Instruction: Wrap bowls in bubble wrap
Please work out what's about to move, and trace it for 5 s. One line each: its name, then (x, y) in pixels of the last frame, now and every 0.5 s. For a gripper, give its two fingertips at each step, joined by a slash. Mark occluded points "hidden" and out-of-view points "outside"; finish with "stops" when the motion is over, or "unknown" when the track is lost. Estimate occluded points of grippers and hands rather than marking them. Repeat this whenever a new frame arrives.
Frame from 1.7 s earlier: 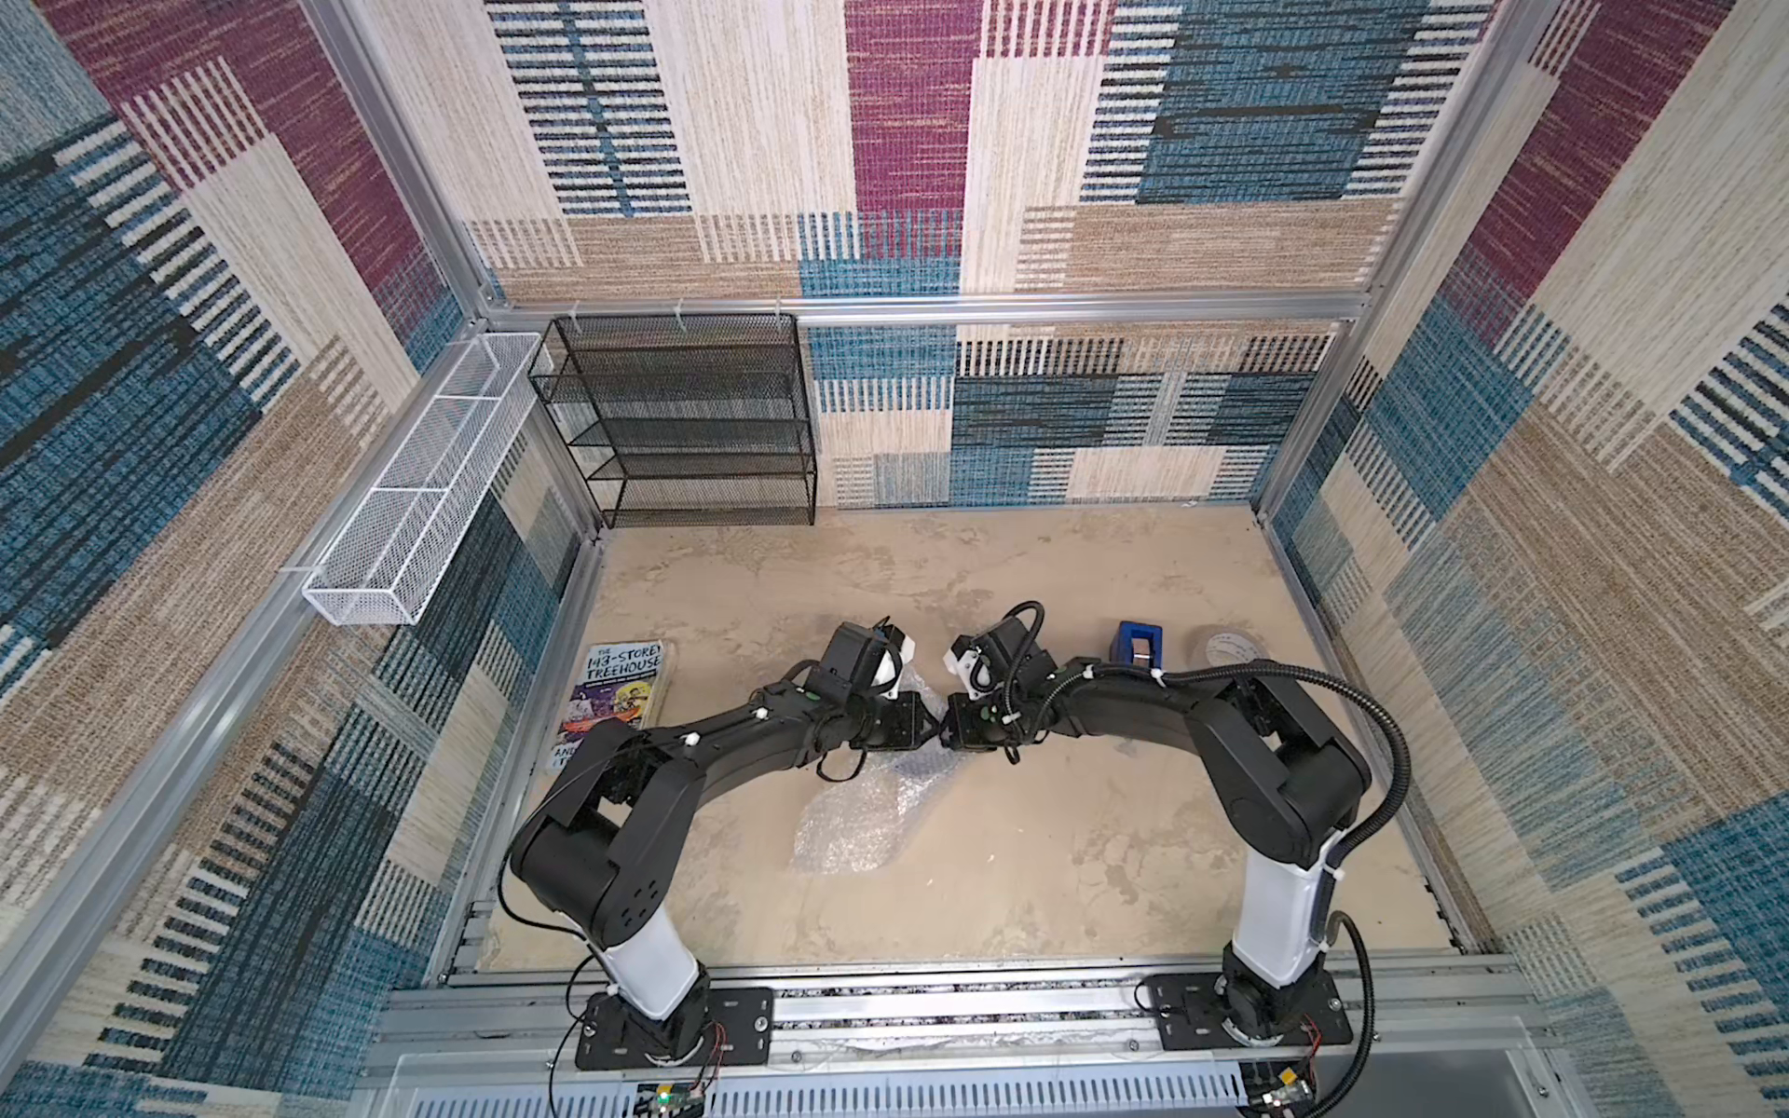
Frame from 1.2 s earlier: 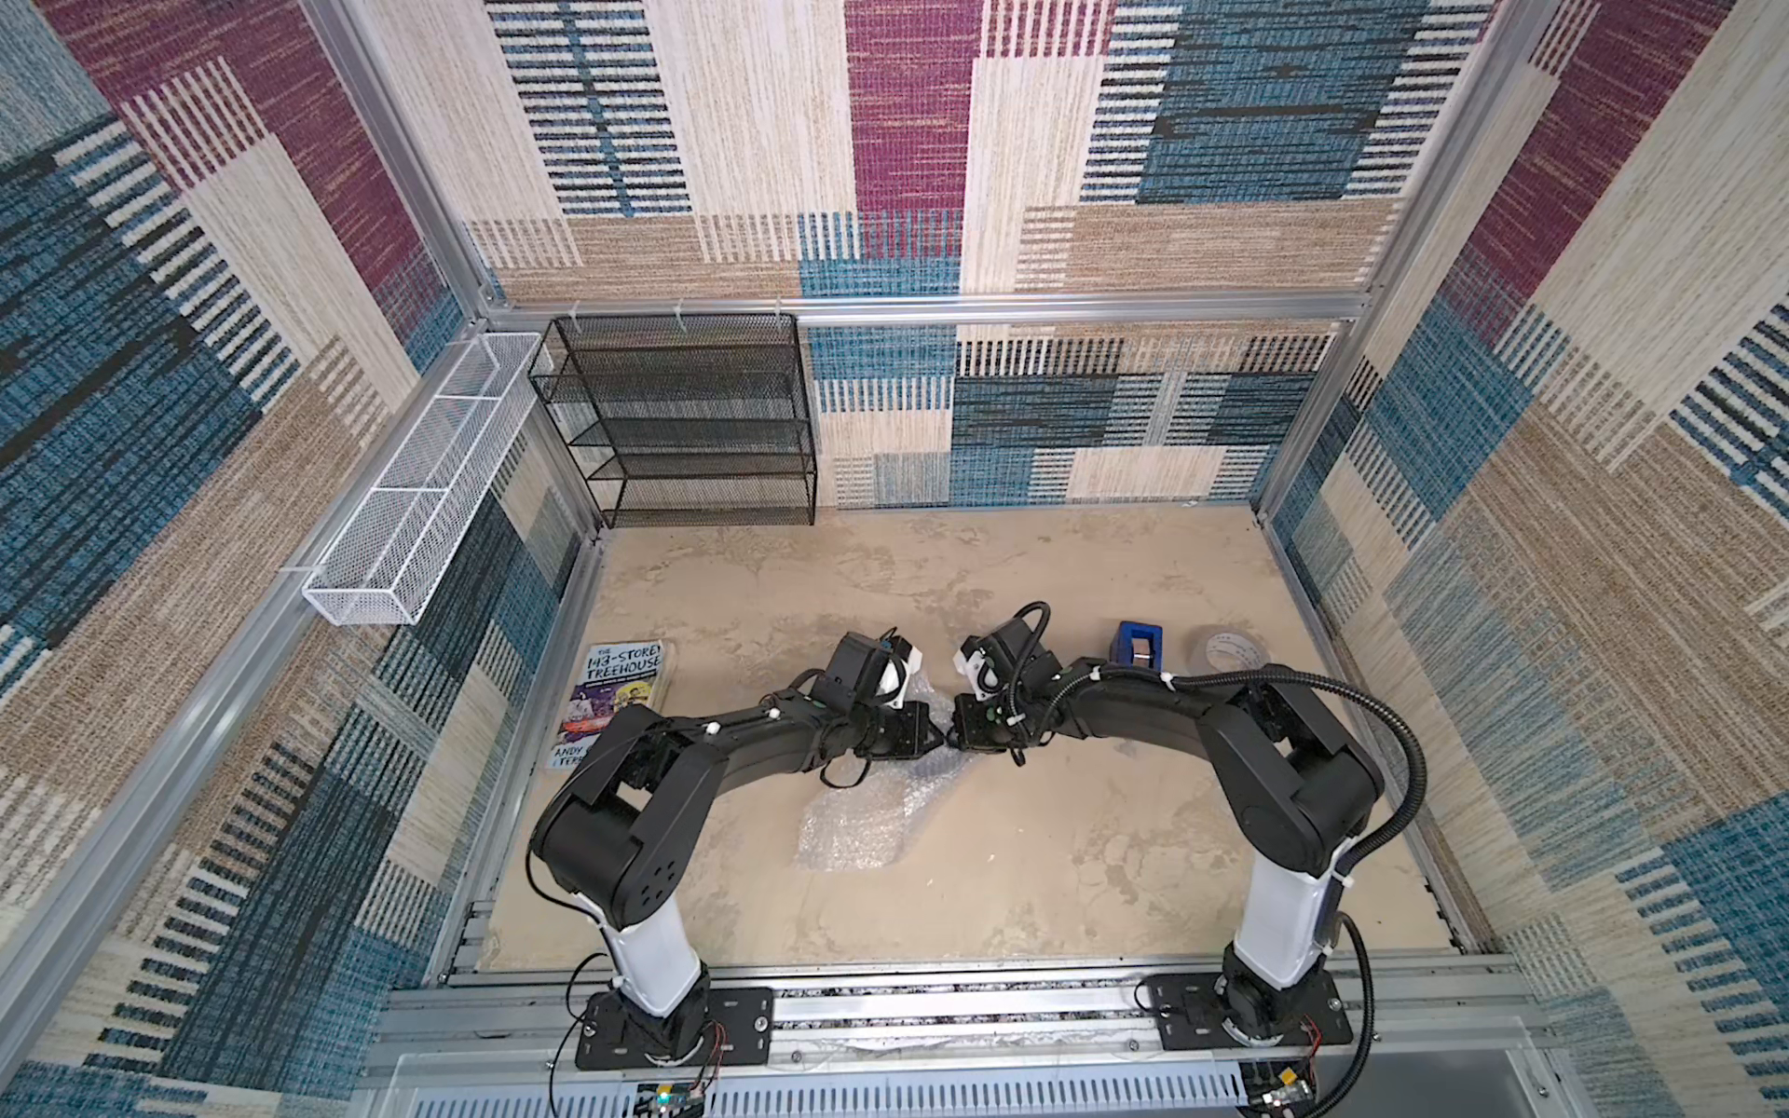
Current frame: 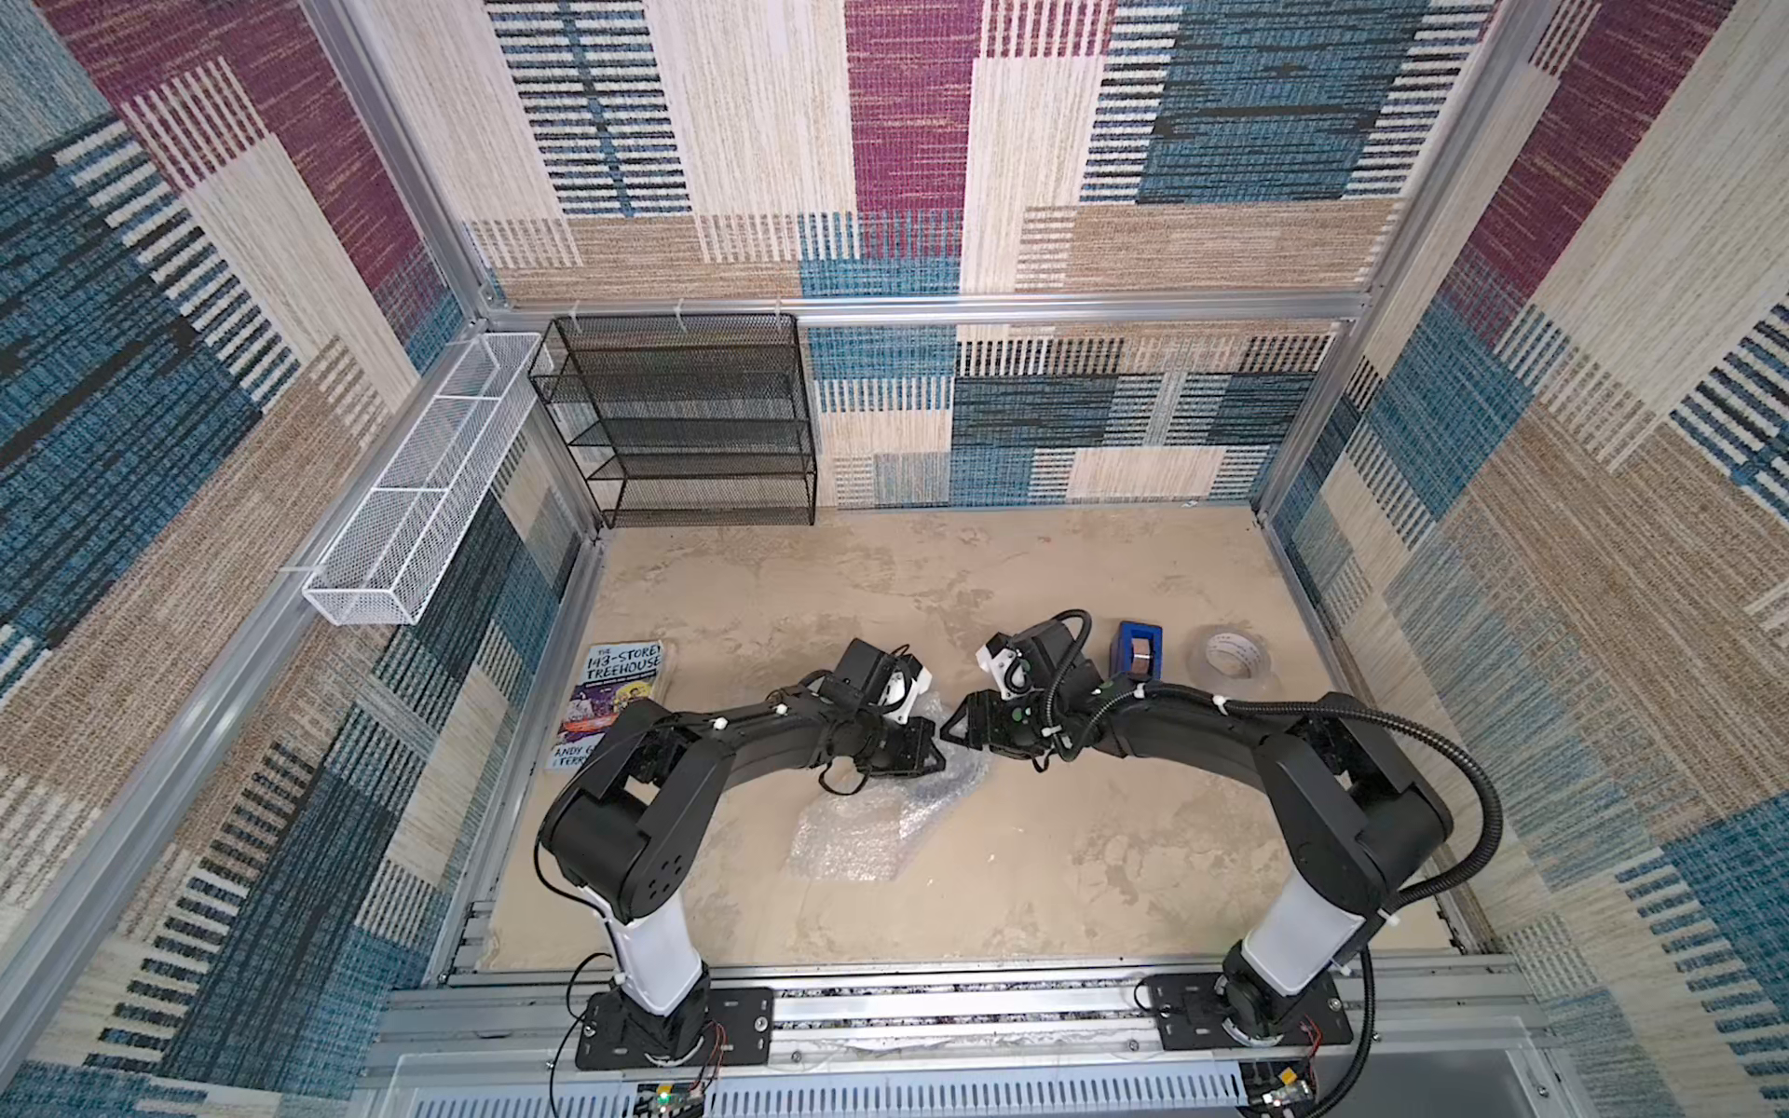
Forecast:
bowl in bubble wrap: (889, 791) (889, 791) (889, 779) (896, 753) (902, 737) (903, 737) (903, 738) (903, 738) (900, 738) (904, 735) (919, 728)
robot's left gripper: (942, 767)/(944, 767) (944, 766)/(945, 767) (946, 748)/(947, 748) (889, 694)/(948, 698) (771, 751)/(825, 718) (784, 763)/(832, 728) (813, 768)/(847, 741) (787, 786)/(831, 756) (800, 775)/(829, 755) (830, 735)/(832, 734) (886, 717)/(888, 717)

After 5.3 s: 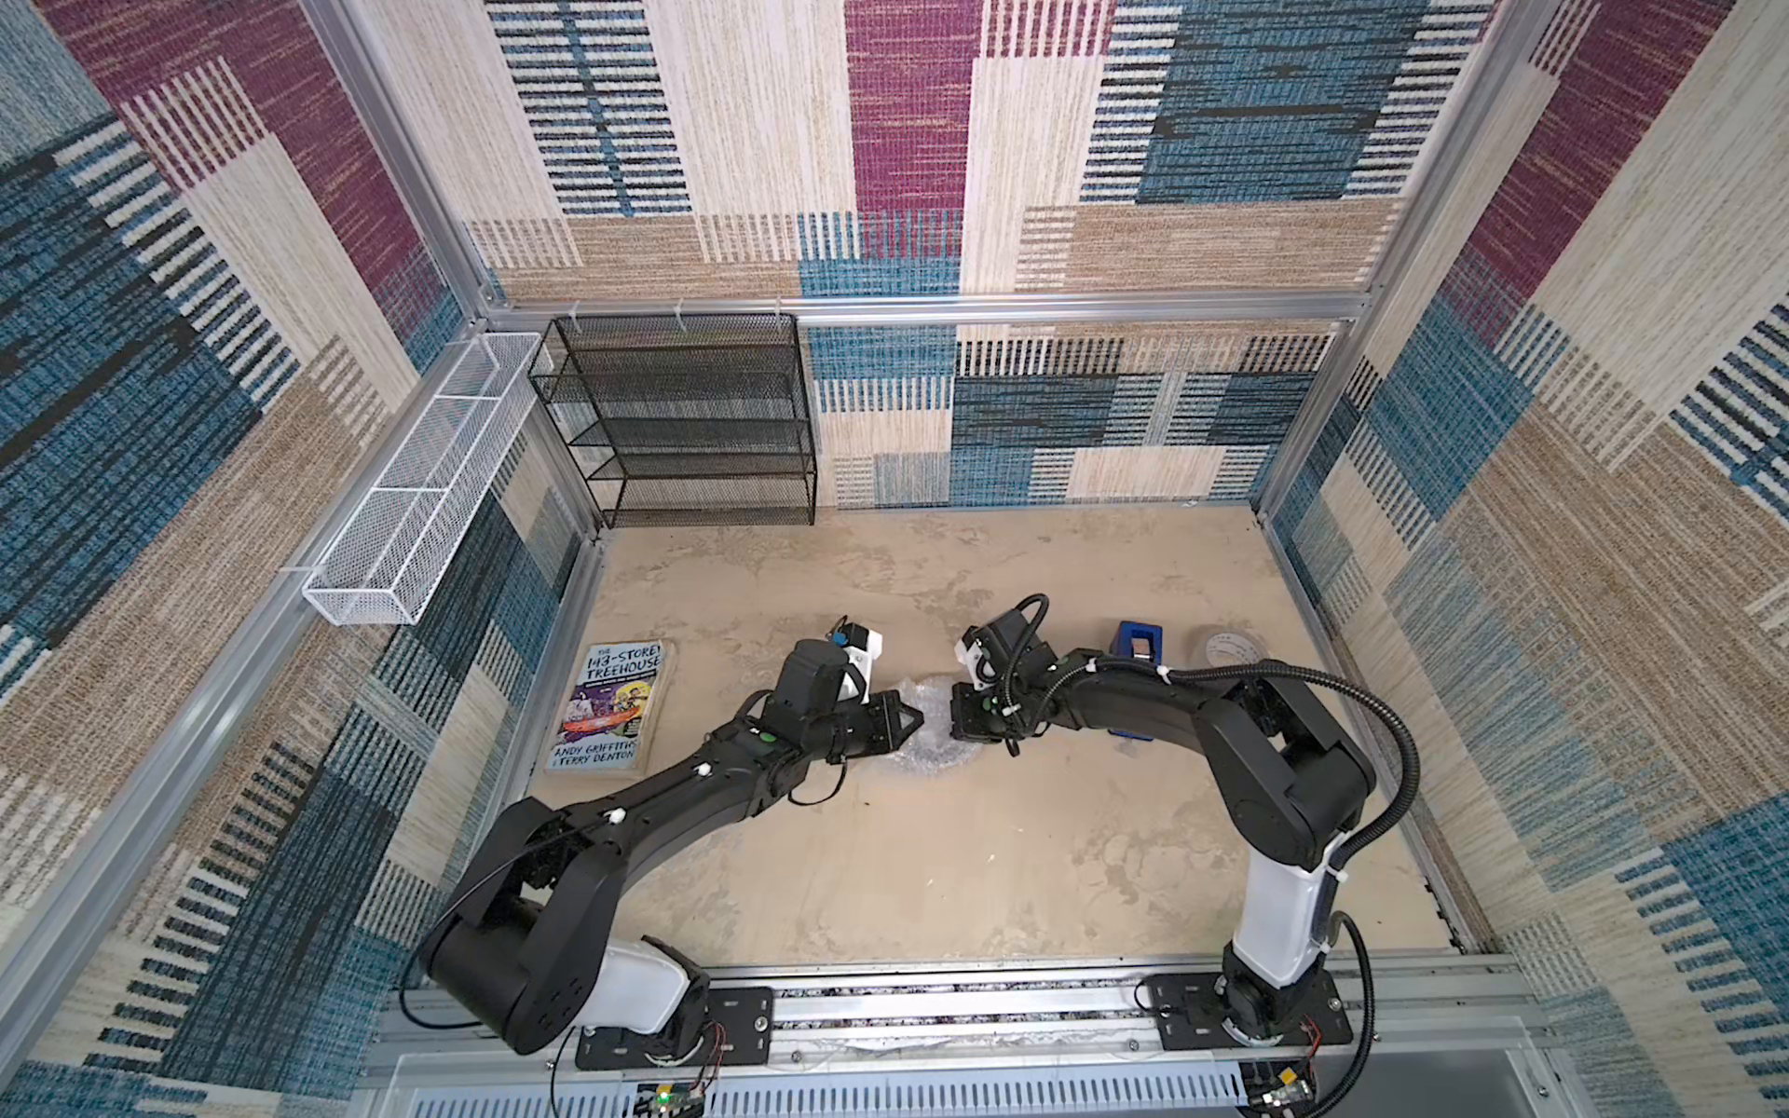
robot's left gripper: (921, 719)/(923, 718) (949, 736)/(951, 736) (961, 737)/(962, 737) (936, 739)/(960, 736) (930, 747)/(954, 747) (925, 750)/(945, 751) (927, 749)/(942, 750) (930, 758)/(955, 760) stops

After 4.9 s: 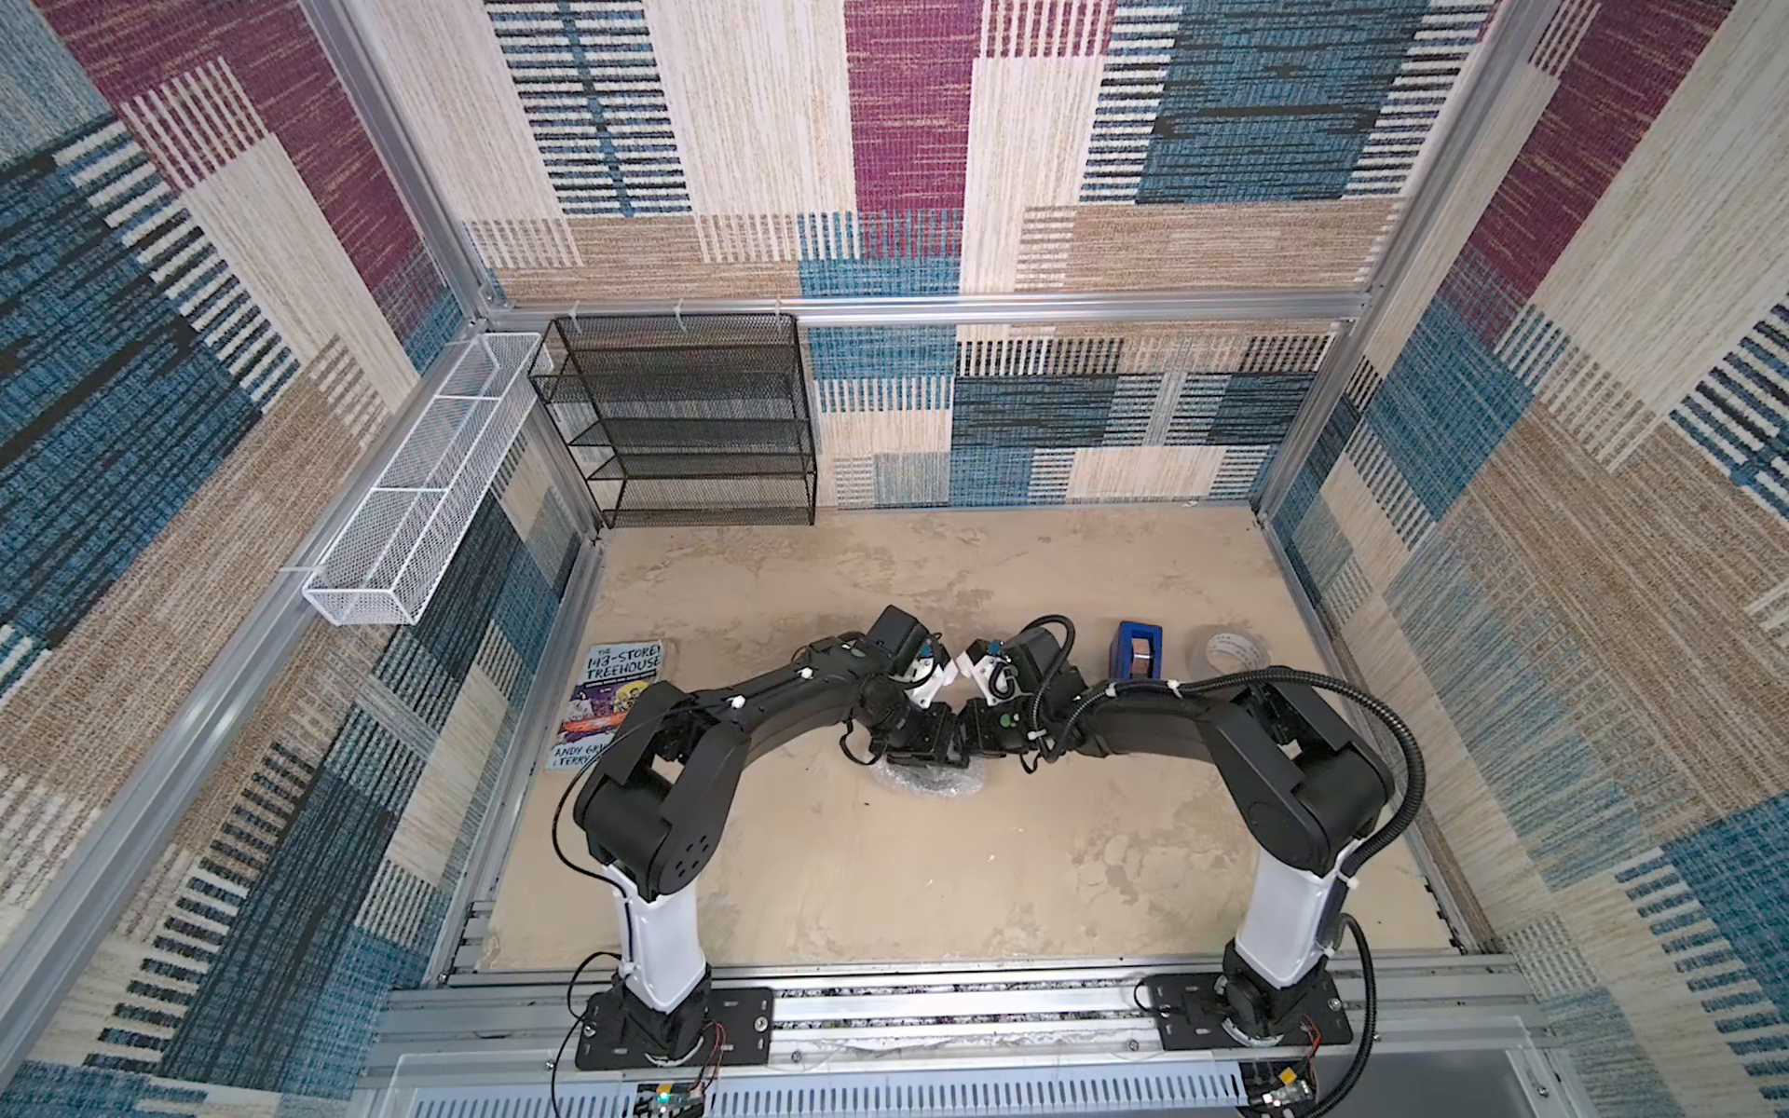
robot's left gripper: (943, 763)/(969, 763) (936, 711)/(963, 710) (909, 678)/(941, 676) (860, 741)/(911, 715) (895, 732)/(937, 707) (909, 738)/(930, 726) (905, 733)/(912, 730) (903, 730)/(910, 728) stops
robot's right gripper: (937, 743)/(941, 744) (937, 735)/(941, 736) (950, 733)/(956, 734) (959, 720)/(965, 721) (948, 721)/(953, 721) (947, 719)/(953, 719) (942, 707)/(948, 706) (924, 698)/(955, 697) (946, 689)/(980, 689) (962, 686)/(988, 688) (986, 688)/(1009, 693)

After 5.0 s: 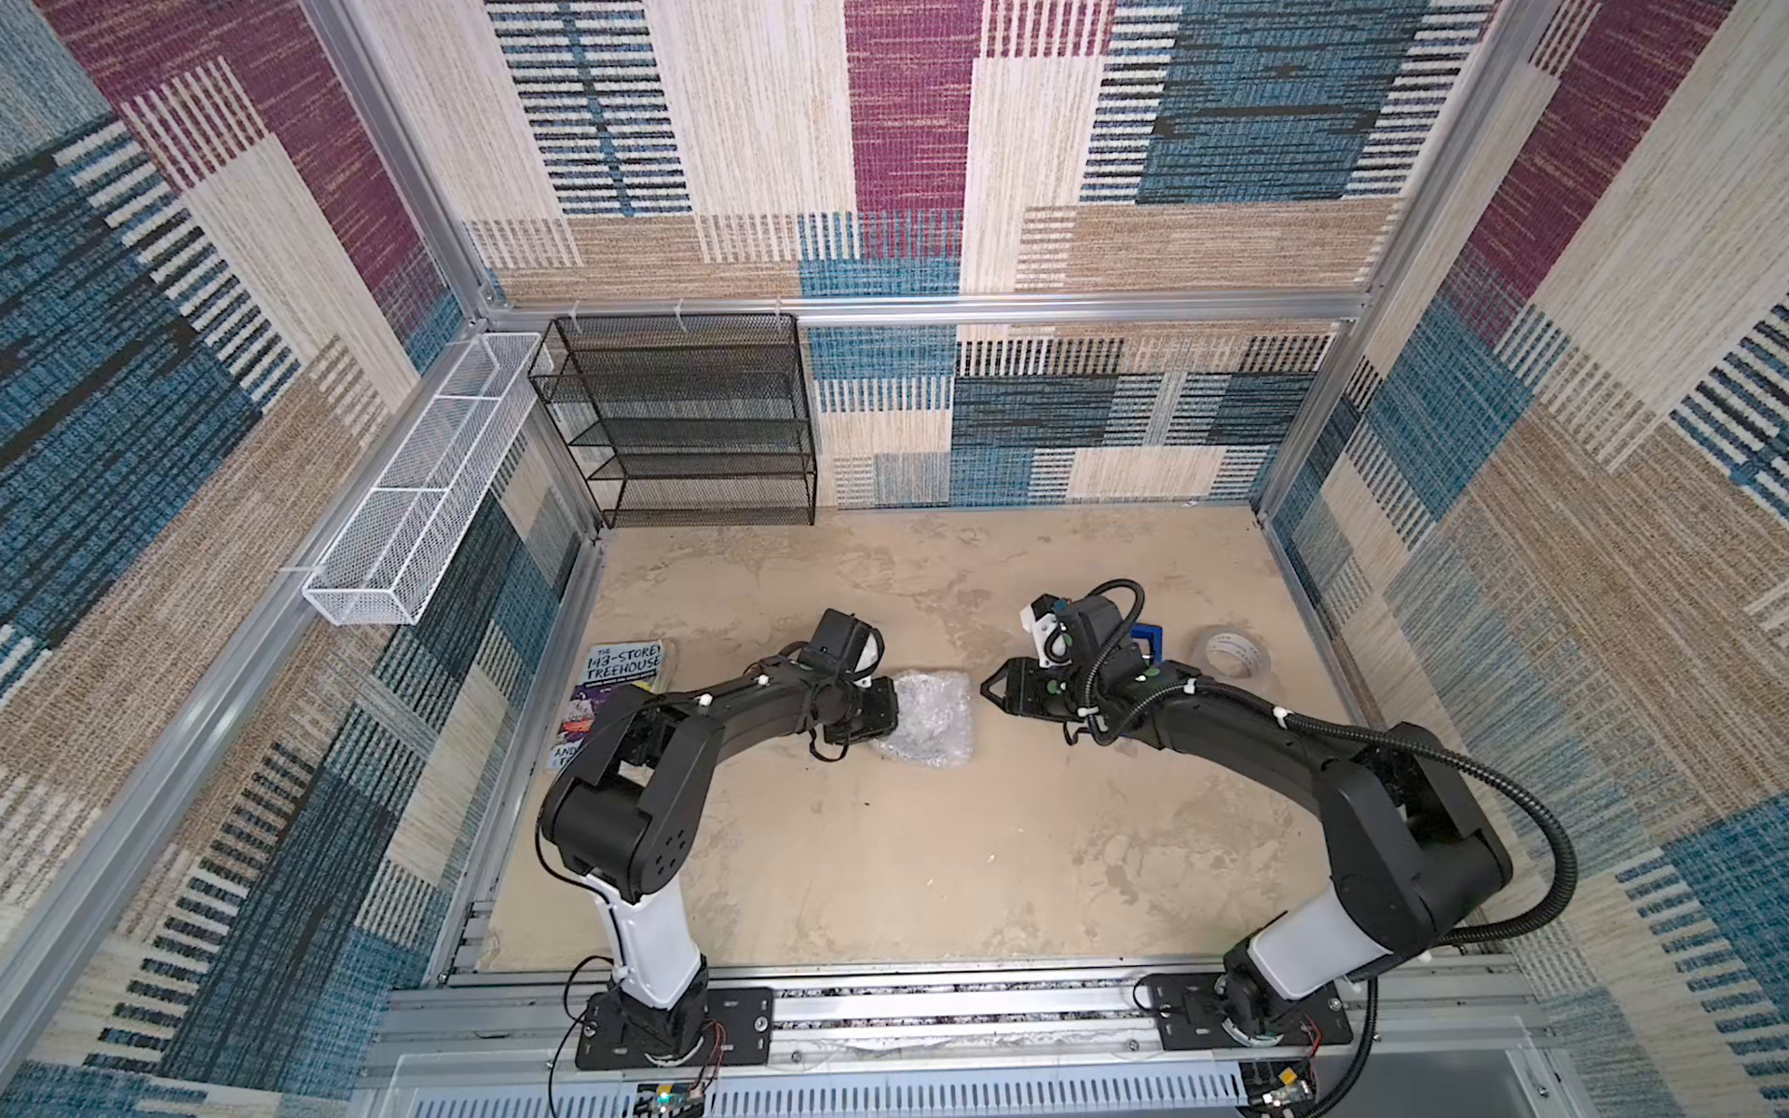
robot's right gripper: (984, 688)/(1007, 692) (1111, 683)/(1132, 697) (1161, 654)/(1177, 669) (1156, 655)/(1174, 665) (1146, 673)/(1161, 682) (1139, 682)/(1153, 691) (1134, 681)/(1146, 689) (1131, 682)/(1140, 688) stops

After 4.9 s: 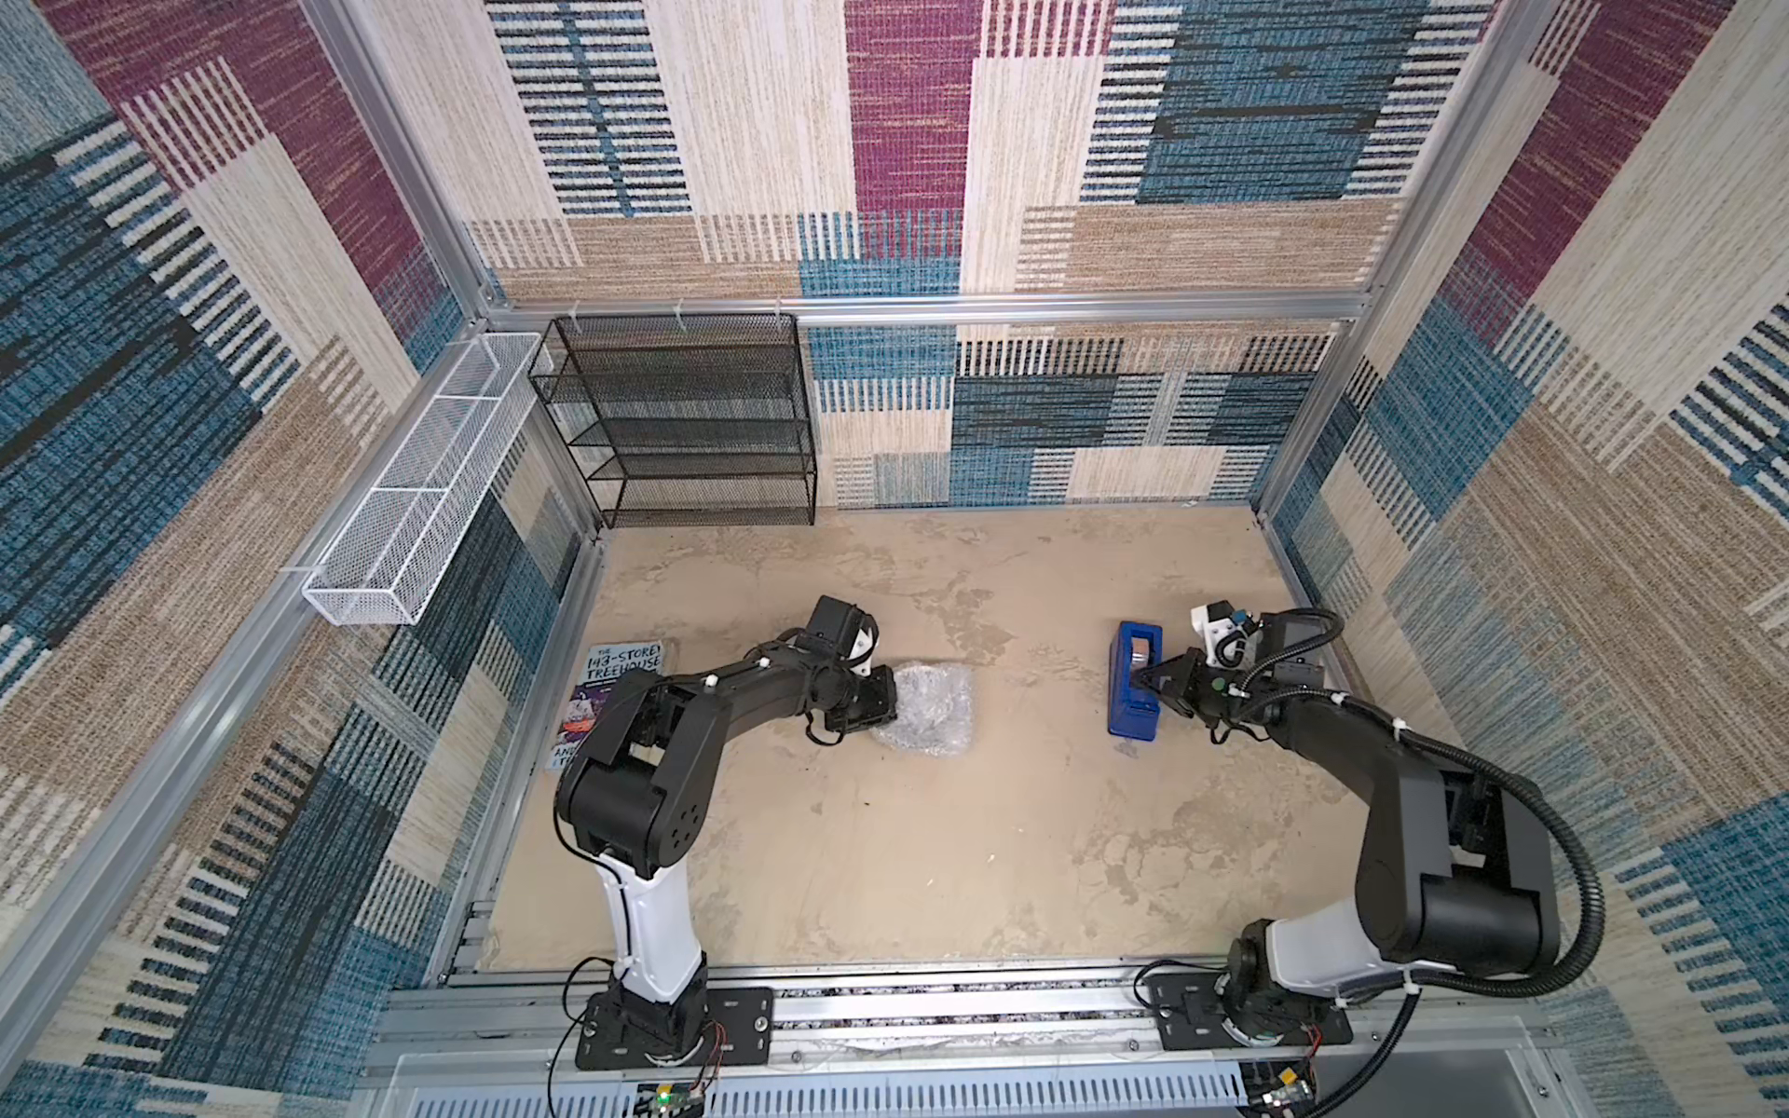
robot's right gripper: (1133, 675)/(1134, 676) (1136, 695)/(1136, 695) (1137, 724)/(1138, 725) (1133, 750)/(1134, 751) (1132, 751)/(1132, 752) (1128, 750)/(1128, 751) (1128, 754)/(1128, 754) (1138, 753)/(1138, 753) (1139, 765)/(1142, 768) (1138, 753)/(1139, 754) (1113, 759)/(1113, 759)

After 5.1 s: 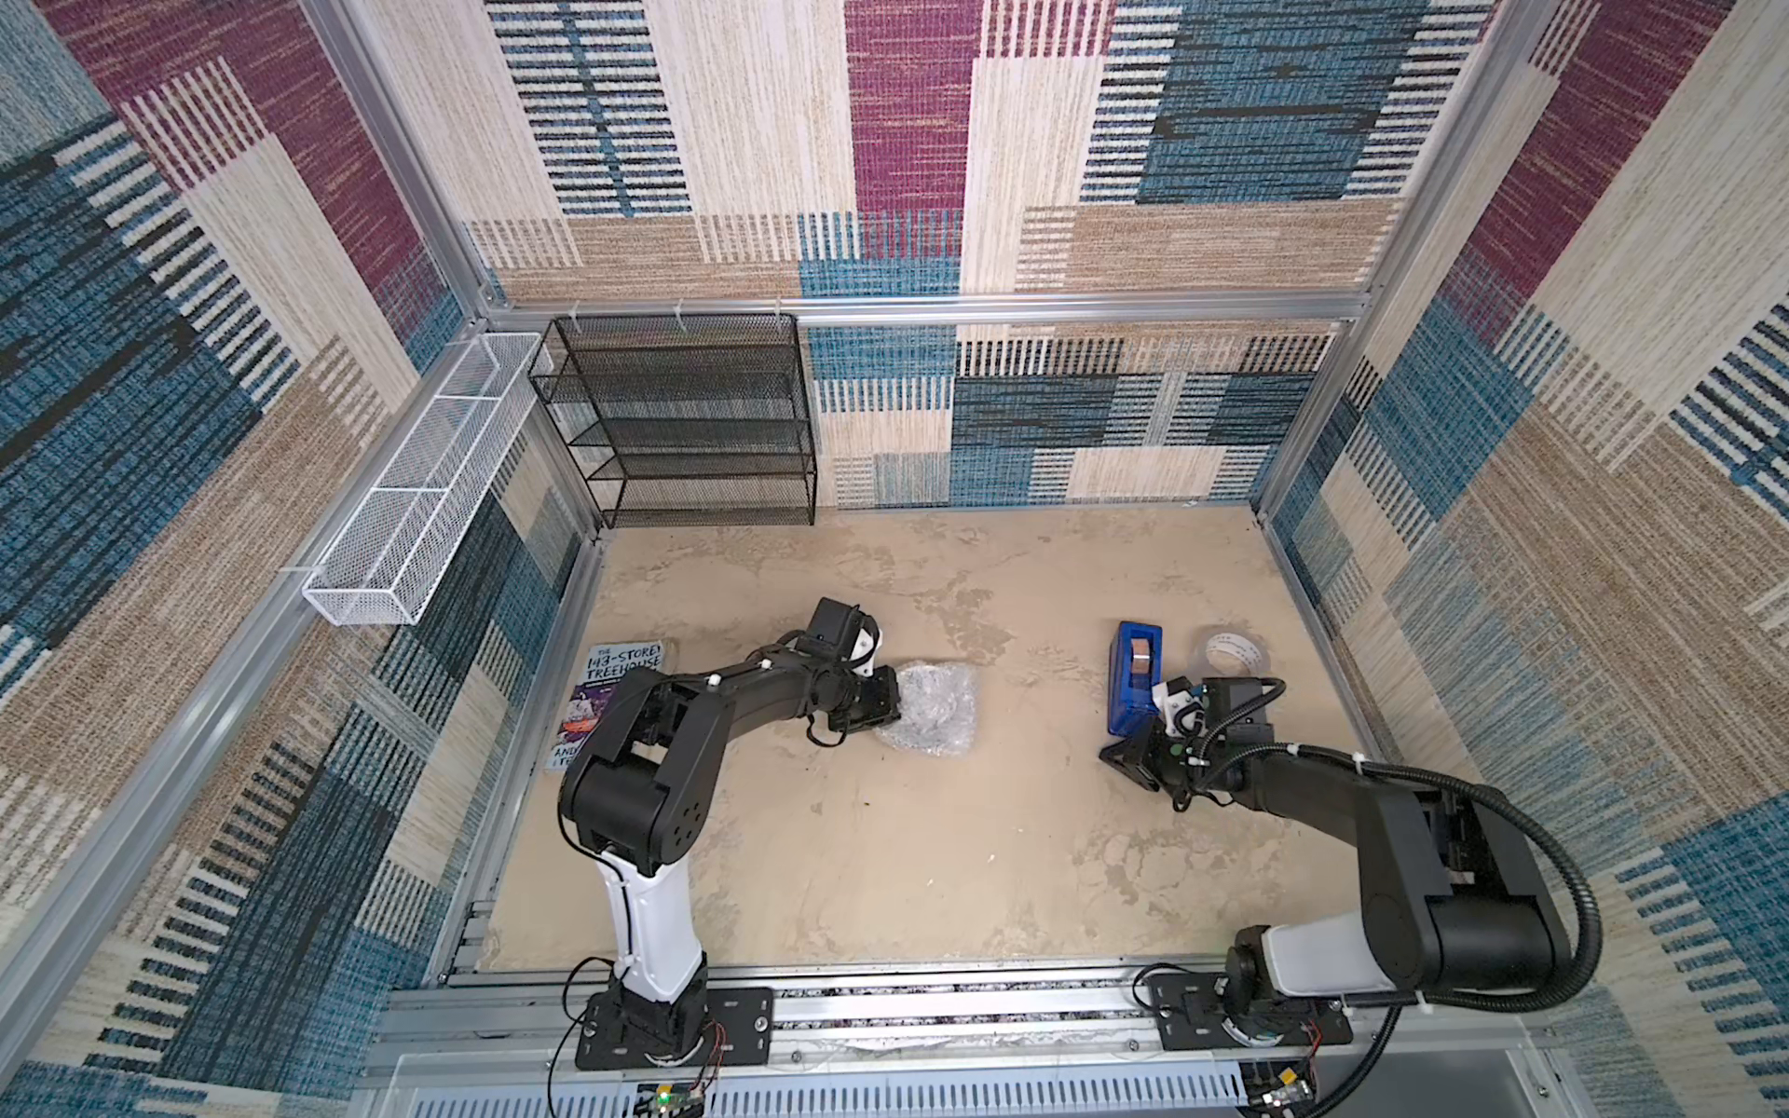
robot's right gripper: (1100, 757)/(1101, 757) (1051, 776)/(1052, 777) (1058, 790)/(1059, 790) (1022, 682)/(1022, 683) (942, 611)/(943, 611) (913, 697)/(913, 698) (910, 723)/(910, 724) (915, 715)/(916, 716) (928, 724)/(928, 724) (922, 691)/(949, 707) (930, 673)/(937, 677)

